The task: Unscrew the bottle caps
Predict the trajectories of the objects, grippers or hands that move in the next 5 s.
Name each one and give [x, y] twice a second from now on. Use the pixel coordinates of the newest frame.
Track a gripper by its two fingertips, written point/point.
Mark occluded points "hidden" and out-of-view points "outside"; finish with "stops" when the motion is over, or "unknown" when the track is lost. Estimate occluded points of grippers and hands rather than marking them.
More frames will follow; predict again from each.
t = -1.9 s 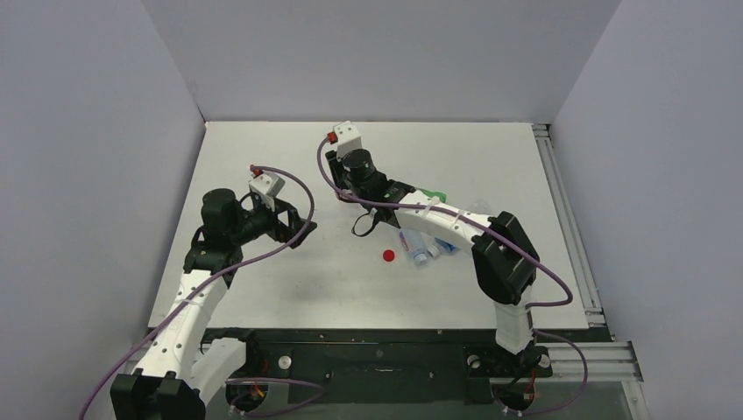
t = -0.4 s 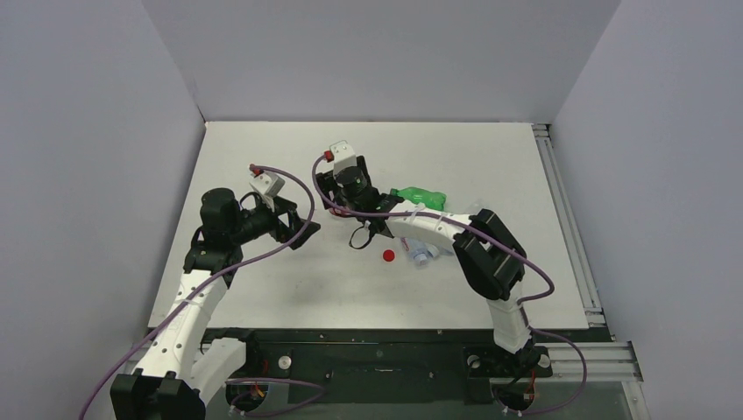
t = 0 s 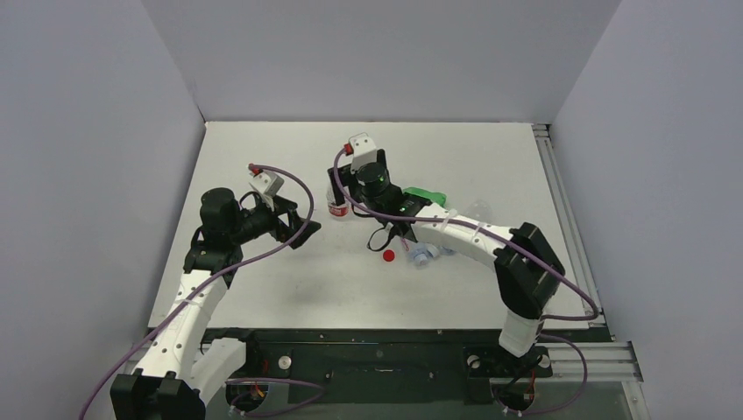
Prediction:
tall clear water bottle: [411, 238] [411, 238] [411, 238] [411, 238] [406, 228] [394, 201] [367, 201] [351, 217] [347, 216] [344, 207] [337, 199]
robot's left gripper: [298, 205]/[319, 222] [298, 201]/[319, 219] [300, 200]/[321, 219] [301, 198]/[322, 218] [306, 181]/[325, 205] [321, 175]/[334, 218] [341, 193]/[343, 227] [344, 192]/[345, 220] [343, 199]/[344, 213] [337, 194]/[342, 210] [331, 185]/[343, 200]
robot's right gripper: [337, 181]/[365, 172] [399, 195]/[428, 194] [403, 222]/[431, 220] [398, 230]/[418, 228] [395, 231]/[410, 229] [384, 199]/[399, 196] [350, 204]/[363, 196] [332, 225]/[344, 216] [332, 222]/[348, 209] [364, 169]/[391, 157] [370, 157]/[390, 148]

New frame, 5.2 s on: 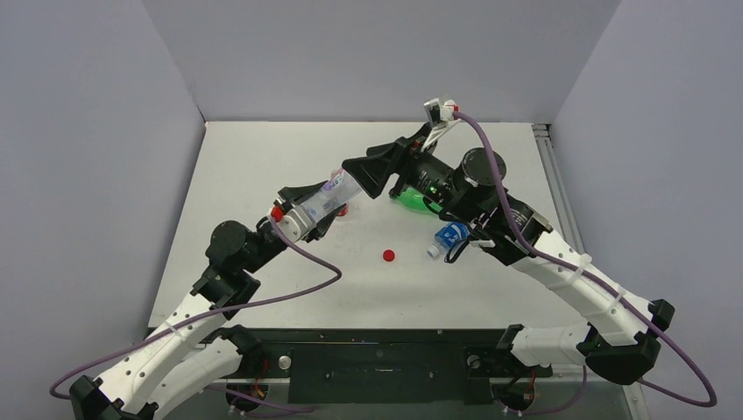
robot's left gripper: [331, 185]/[344, 200] [329, 183]/[342, 198] [329, 183]/[343, 199] [333, 178]/[358, 214] [344, 192]/[359, 219] [348, 196]/[356, 211] [355, 209]/[358, 226] [346, 184]/[355, 199] [336, 177]/[347, 190] [336, 178]/[347, 191] [352, 198]/[359, 213]
robot's right gripper: [346, 162]/[364, 153] [344, 152]/[361, 148] [343, 154]/[351, 152] [340, 170]/[348, 166] [330, 177]/[339, 172] [328, 175]/[337, 170] [320, 190]/[324, 180] [330, 160]/[358, 143] [320, 150]/[346, 141] [316, 150]/[325, 147] [318, 169]/[324, 162]

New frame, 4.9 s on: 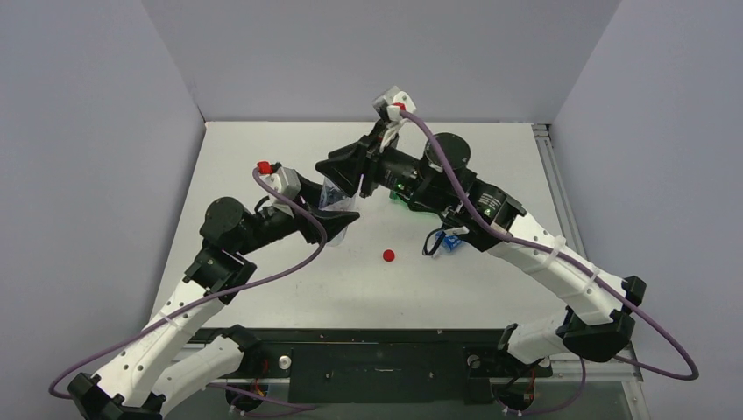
robot's left gripper: [350, 194]/[357, 209] [358, 209]/[360, 225] [342, 180]/[352, 194] [341, 180]/[351, 193] [347, 188]/[355, 201] [360, 222]/[361, 240] [350, 190]/[357, 205] [343, 181]/[352, 195] [345, 186]/[354, 200] [360, 218]/[361, 236] [351, 191]/[358, 206]
robot's right gripper: [318, 165]/[325, 159] [318, 181]/[325, 161] [335, 147]/[363, 135] [319, 152]/[329, 147] [322, 160]/[329, 154] [330, 198]/[330, 189] [332, 147]/[362, 129] [323, 156]/[341, 148] [325, 159]/[333, 154] [330, 195]/[332, 185] [333, 151]/[366, 131]

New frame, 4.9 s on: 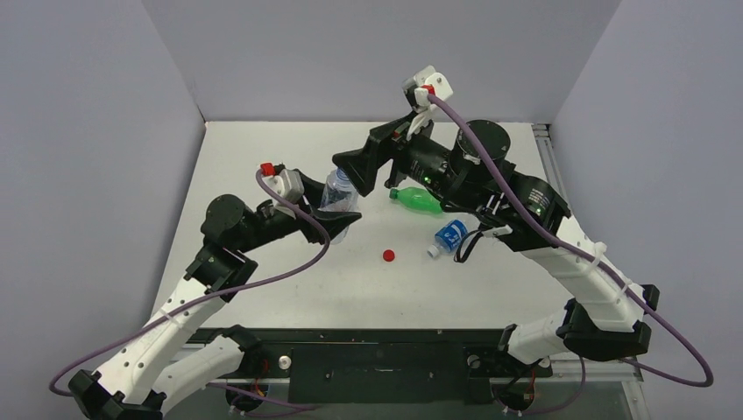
tall clear water bottle: [339, 204] [336, 194] [336, 196] [357, 186] [376, 173] [367, 172] stops
robot's left gripper: [353, 194]/[360, 210] [346, 186]/[355, 200] [346, 190]/[355, 203] [335, 179]/[359, 210] [310, 188]/[339, 214] [303, 198]/[333, 221] stops
robot's right gripper: [336, 156]/[367, 135] [324, 156]/[344, 147] [327, 161]/[336, 157] [336, 164]/[344, 161] [376, 141]/[384, 139] [355, 150]/[362, 147] [352, 140]/[359, 138] [357, 147]/[364, 146] [358, 149]/[370, 147] [355, 153]/[376, 149] [383, 141]/[411, 139]

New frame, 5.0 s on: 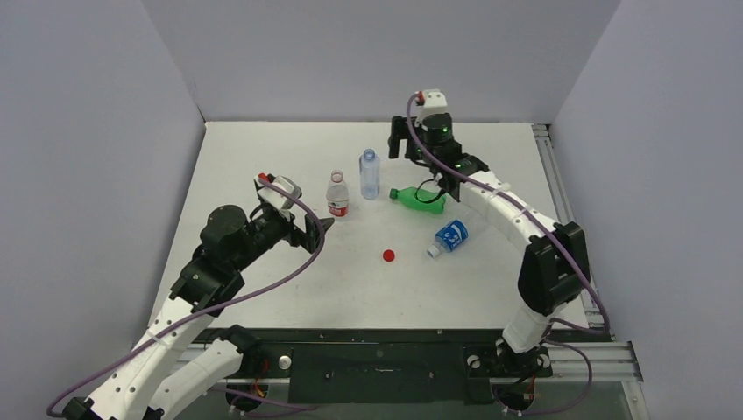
green plastic bottle: [419, 201] [419, 201] [419, 201] [416, 203] [416, 199] [423, 169] [382, 164] [342, 169] [334, 173] [334, 191] [338, 212]
robot's left gripper: [302, 193]/[332, 216] [303, 189]/[333, 212] [305, 188]/[335, 212] [306, 187]/[336, 211] [309, 188]/[338, 213] [318, 185]/[345, 209] [318, 153]/[338, 164] [335, 165]/[343, 181] [336, 170]/[339, 177] [337, 177]/[341, 191] [345, 208]/[348, 227]
robot's right gripper: [390, 140]/[419, 139] [412, 174]/[439, 175] [404, 192]/[430, 188] [397, 207]/[423, 202] [406, 211]/[420, 209] [414, 184]/[431, 183] [372, 183]/[387, 174] [331, 196]/[345, 183] [318, 198]/[333, 185] [350, 189]/[372, 166] [340, 176]/[360, 153]

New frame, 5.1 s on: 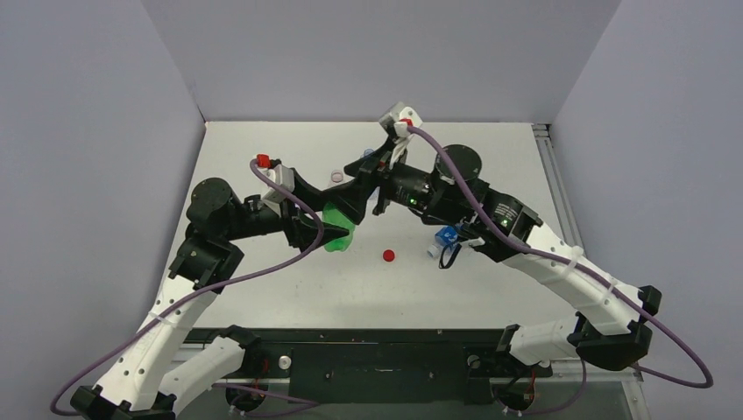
green plastic bottle: [339, 218] [340, 216] [334, 211] [332, 207] [332, 203] [332, 199] [325, 186] [324, 185] [327, 191] [336, 208] [337, 200]
robot's left gripper: [344, 206]/[348, 226] [343, 204]/[348, 223] [342, 201]/[352, 234] [342, 205]/[348, 221] [353, 218]/[352, 235] [352, 212]/[353, 230] [332, 183]/[344, 199] [330, 185]/[342, 200] [336, 191]/[346, 207] [354, 219]/[355, 237] [349, 202]/[355, 219]
robot's right gripper: [324, 191]/[343, 172] [329, 188]/[336, 182] [328, 181]/[336, 175] [325, 175]/[332, 169] [322, 177]/[326, 170] [333, 170]/[353, 147] [321, 148]/[352, 135] [317, 151]/[329, 145] [318, 155]/[326, 150] [338, 182]/[339, 174] [339, 156]/[364, 139]

